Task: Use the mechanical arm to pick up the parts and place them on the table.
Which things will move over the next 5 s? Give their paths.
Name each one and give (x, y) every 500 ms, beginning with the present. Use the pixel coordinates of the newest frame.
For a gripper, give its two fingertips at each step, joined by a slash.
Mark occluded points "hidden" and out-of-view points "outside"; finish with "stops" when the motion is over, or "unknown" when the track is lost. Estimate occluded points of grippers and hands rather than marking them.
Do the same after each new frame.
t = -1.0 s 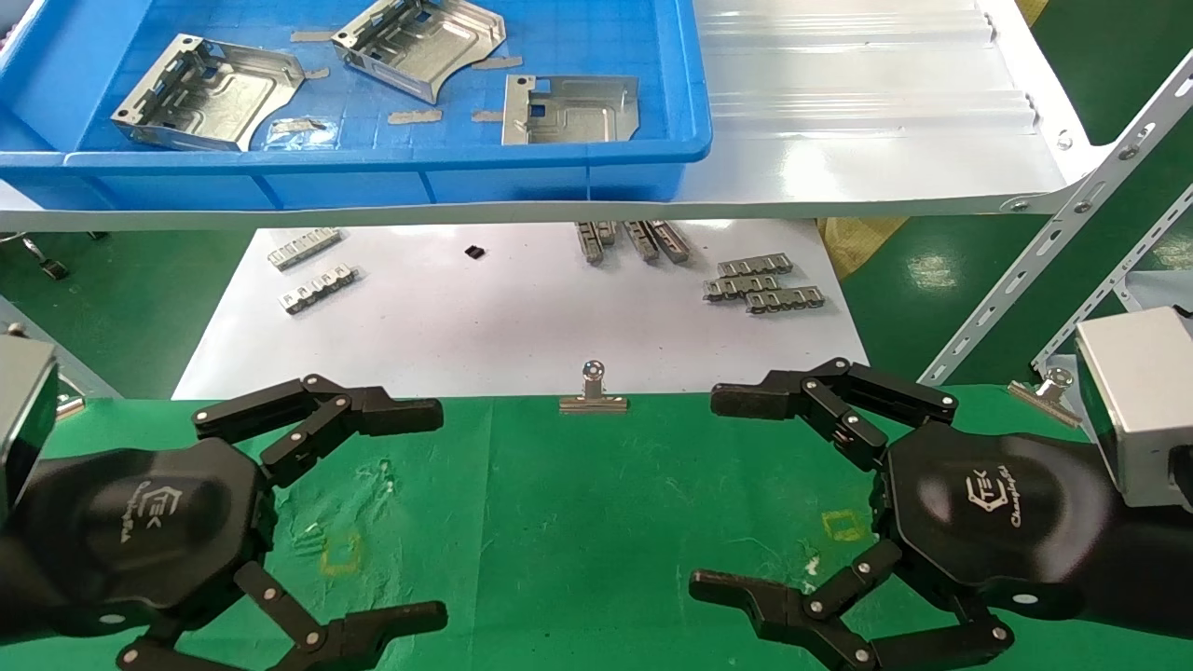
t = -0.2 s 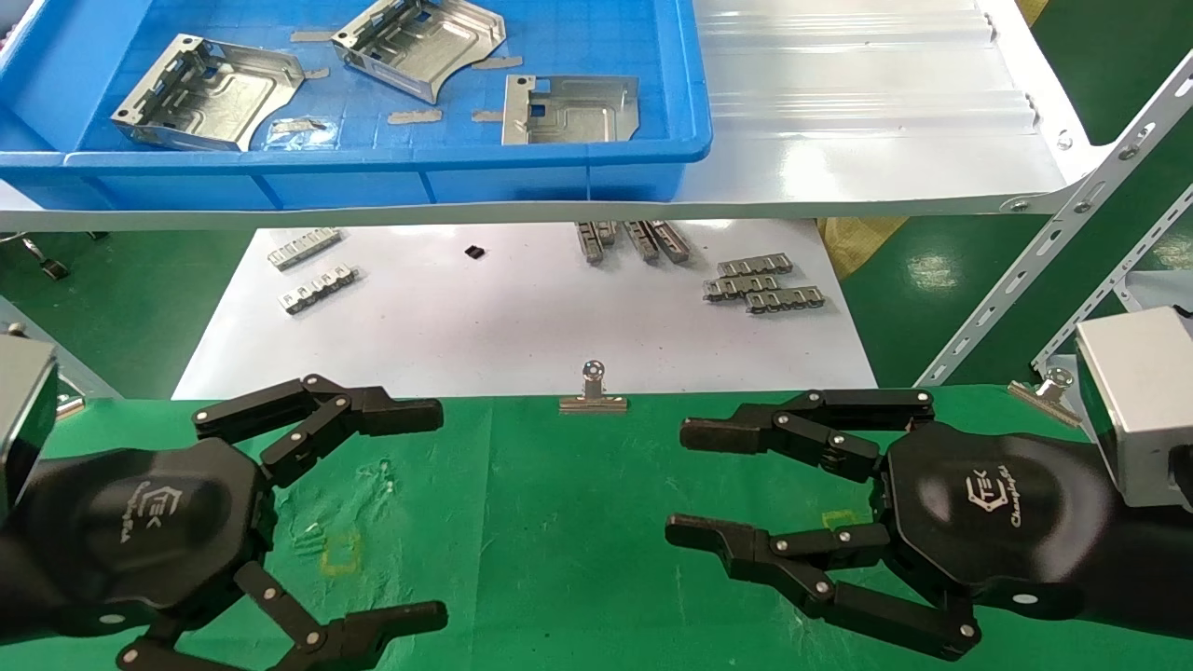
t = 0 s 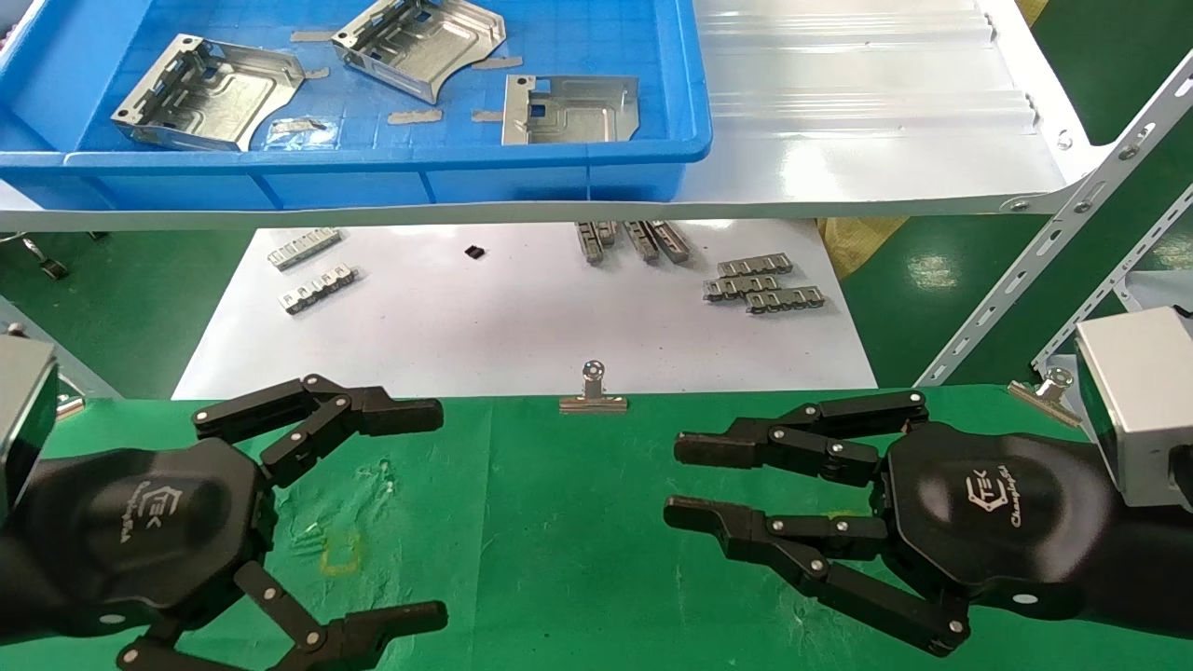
silver metal bracket: (421, 43) (421, 43) (421, 43) (421, 43) (421, 43) (418, 40) (415, 28) (451, 30) (509, 180) (434, 326) (360, 472)
robot's left gripper: (421, 607)/(420, 440) (435, 555)/(428, 391) (490, 37)/outside outside (422, 13)/outside (397, 16)/outside outside outside (484, 112)/(480, 95) (417, 379)/(419, 362) (361, 533)/(365, 520)
robot's right gripper: (673, 525)/(681, 442) (670, 491)/(672, 471) (670, 485)/(671, 476) (670, 485)/(671, 476) (670, 494)/(673, 468) (674, 530)/(683, 438) (690, 570)/(702, 411) (700, 589)/(712, 401) stops

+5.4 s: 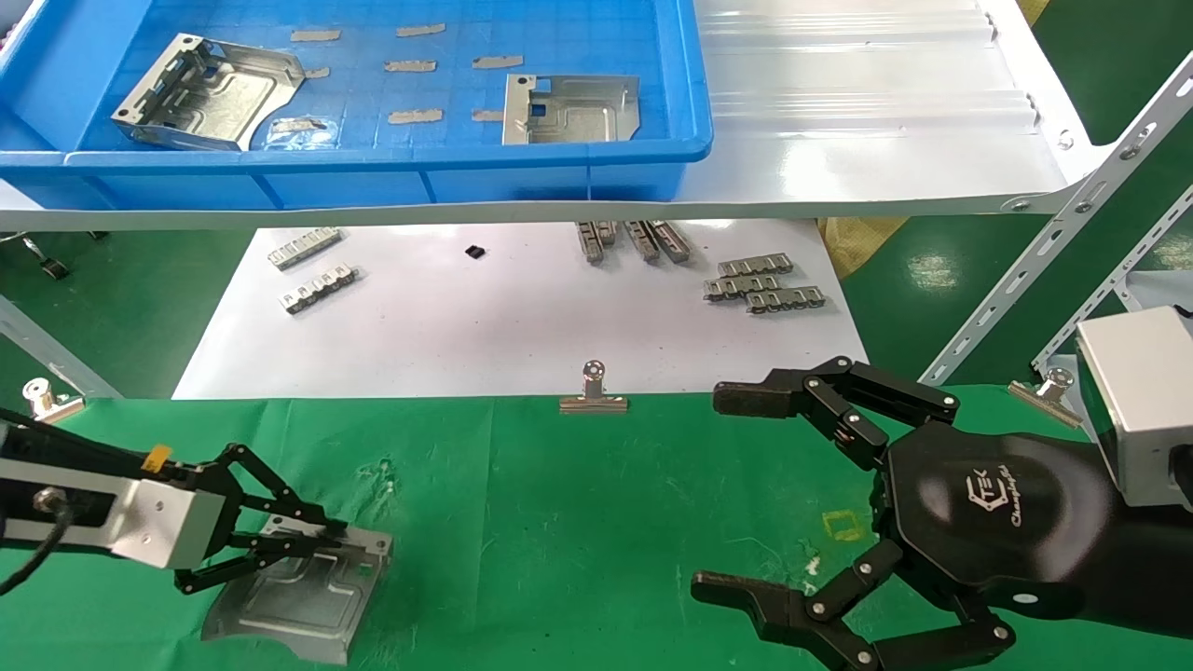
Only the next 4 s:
silver metal bracket: (300, 589) (328, 558) (343, 555) stops
robot's left gripper: (333, 533)/(336, 524) (343, 513)/(346, 504) (341, 510)/(346, 485) (339, 469)/(335, 409) (350, 482)/(343, 397) (395, 491)/(383, 394) (421, 504)/(408, 395) (427, 542)/(418, 409) (422, 609)/(421, 442)

